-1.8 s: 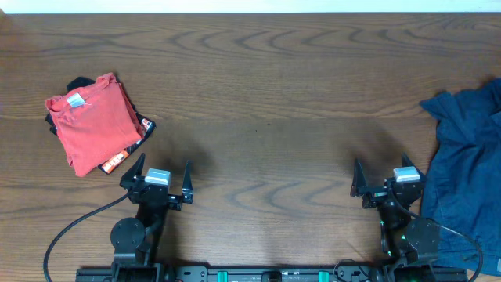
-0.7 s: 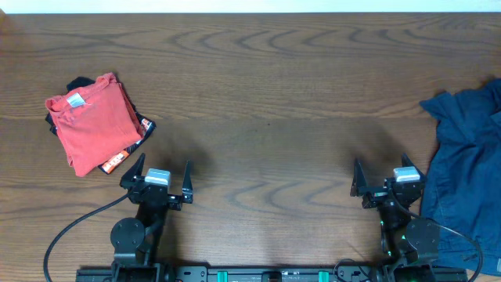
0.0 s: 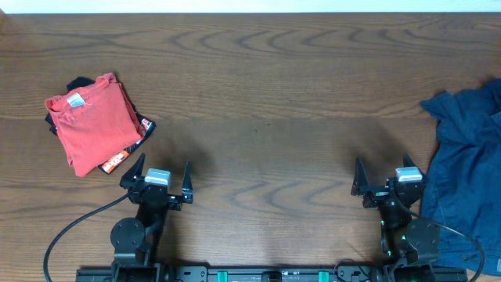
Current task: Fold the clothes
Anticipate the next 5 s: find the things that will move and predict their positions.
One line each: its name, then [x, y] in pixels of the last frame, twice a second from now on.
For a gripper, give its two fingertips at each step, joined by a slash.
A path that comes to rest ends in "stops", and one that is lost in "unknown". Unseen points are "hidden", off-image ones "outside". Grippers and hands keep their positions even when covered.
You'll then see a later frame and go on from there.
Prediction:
navy blue shorts: [470, 166] [470, 166] [470, 166] [470, 166] [459, 163] [446, 159] [390, 139] [363, 127] [360, 125] [360, 125] [321, 119]
robot's left gripper: [145, 156]/[187, 163] [149, 161]/[188, 164] [150, 167]/[189, 164] [153, 168]/[191, 164] [153, 168]/[191, 164] [153, 168]/[191, 164] [152, 164]/[191, 161] [152, 158]/[191, 154] [192, 146]/[221, 135] [259, 158]/[287, 155] [280, 161]/[280, 161]
robot's right gripper: [359, 158]/[402, 154] [373, 159]/[416, 165] [392, 136]/[434, 149] [427, 156]/[459, 176] [435, 170]/[435, 170] [440, 110]/[440, 110] [334, 73]/[335, 73] [335, 111]/[374, 116] [415, 145]/[454, 167] stops

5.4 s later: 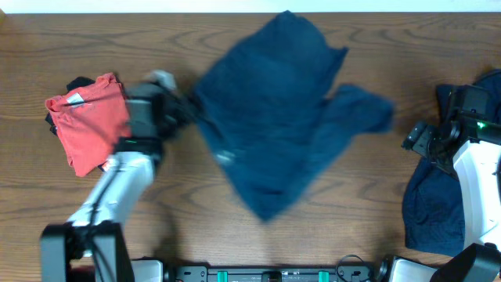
navy blue shorts: [282, 112] [245, 115] [245, 115] [245, 115] [245, 115] [244, 120] [246, 128] [246, 128] [247, 132] [254, 147] [254, 157]
robot's left gripper: [188, 100]/[195, 96] [196, 174]/[218, 151] [201, 213]/[231, 197] [202, 211]/[231, 196] [203, 210]/[232, 195] [199, 226]/[230, 209] [194, 229]/[221, 203] [205, 242]/[219, 213] [210, 222]/[211, 221] [210, 209]/[211, 209] [203, 206]/[204, 206]
robot's right gripper: [414, 144]/[453, 167] [361, 126]/[394, 133] [298, 104]/[327, 99] [300, 112]/[325, 113] [315, 111]/[315, 111] [362, 164]/[362, 164] [367, 162]/[367, 162] [367, 160]/[368, 160] [375, 161]/[375, 161] [407, 149]/[407, 149] [372, 191]/[386, 198]

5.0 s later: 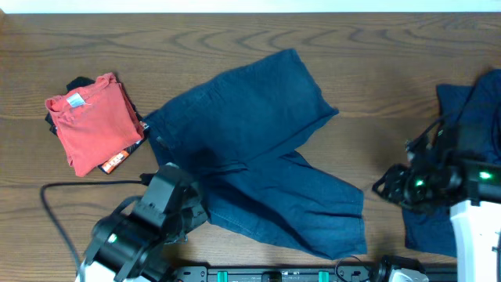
navy blue shorts: [254, 157] [254, 157] [254, 157] [254, 157] [254, 150] [266, 140] [274, 129] [264, 118] [255, 112] [251, 112] [256, 118]
robot's left gripper: [203, 206]/[204, 206] [205, 210]/[207, 209] [208, 206]/[209, 205] [208, 206]/[209, 205] [213, 203]/[214, 203] [228, 202]/[229, 202] [218, 187]/[218, 187] [188, 131]/[188, 130] [163, 117]/[169, 105] [174, 134]/[191, 107] [183, 181]/[209, 157]
robot's right gripper: [372, 191]/[386, 198] [348, 231]/[366, 244] [350, 240]/[366, 255] [351, 240]/[361, 251] [358, 230]/[358, 230] [409, 157]/[409, 157] [409, 101]/[409, 101] [354, 61]/[354, 61] [315, 61]/[321, 60] [313, 97]/[319, 96] [338, 137]/[338, 137]

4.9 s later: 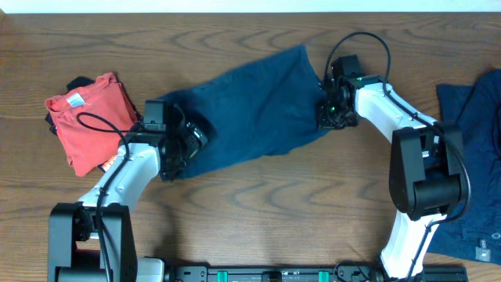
navy blue shorts: [249, 113] [274, 132] [276, 133] [276, 133] [265, 142] [254, 150] [254, 150] [254, 151] [259, 157] [261, 165] [265, 167]
robot's left gripper: [181, 167]/[205, 143] [176, 192]/[205, 169] [161, 147]/[186, 122] [193, 121]/[194, 120] [181, 165]/[182, 164] [174, 168]/[175, 168] [174, 170]/[174, 170] [174, 170]/[174, 170] [174, 187]/[175, 186] [175, 208]/[176, 207] [166, 230]/[191, 209]
robot's right gripper: [325, 127]/[325, 127] [371, 146]/[371, 146] [370, 120]/[372, 121] [360, 119]/[362, 119] [357, 130]/[358, 130] [354, 135]/[354, 135] [349, 129]/[349, 129] [350, 130]/[350, 130] [357, 130]/[357, 130] stops

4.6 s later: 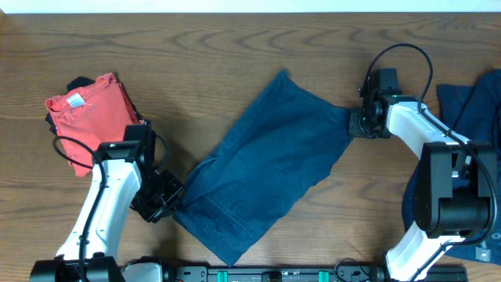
navy blue shorts: [261, 167] [266, 167] [270, 167] [270, 166] [271, 166] [277, 170] [283, 173] [288, 170] [291, 159] stops
robot's left gripper: [176, 211]/[177, 211] [166, 229]/[192, 206] [177, 223]/[202, 198] [189, 224]/[214, 202] [192, 219]/[216, 196] [193, 217]/[216, 194] [194, 214]/[217, 192] [196, 213]/[215, 196] [199, 142]/[206, 137] [174, 173]/[204, 156] [210, 161]/[211, 161]
robot's right gripper: [359, 130]/[359, 130] [361, 131]/[363, 131] [358, 99]/[361, 99] [343, 126]/[352, 126] [348, 121]/[360, 122] [356, 123]/[356, 123] [389, 145]/[390, 145] [389, 141]/[391, 142] [386, 126]/[389, 127] [368, 124]/[372, 124] [353, 125]/[358, 125]

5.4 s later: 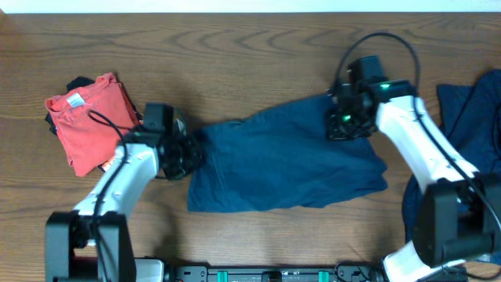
navy blue shorts: [288, 158] [271, 157] [271, 162] [271, 168] [280, 179] [289, 181] [294, 179] [292, 181] [288, 185] stops
robot's left gripper: [202, 162]/[203, 161] [204, 119]/[205, 119] [213, 118]/[214, 118] [230, 130]/[231, 130] [276, 161]/[282, 160] [255, 138]/[281, 133] [244, 118]/[268, 114] [247, 147]/[267, 144] [228, 193]/[245, 190] [235, 123]/[263, 124] [259, 143]/[283, 154]
robot's right gripper: [326, 134]/[326, 134] [239, 164]/[239, 164] [246, 162]/[250, 161] [311, 170]/[314, 169] [314, 176]/[318, 176] [343, 167]/[348, 168] [314, 154]/[320, 153] [313, 195]/[320, 195] [334, 128]/[344, 129] [338, 182]/[354, 186] [322, 204]/[342, 211]

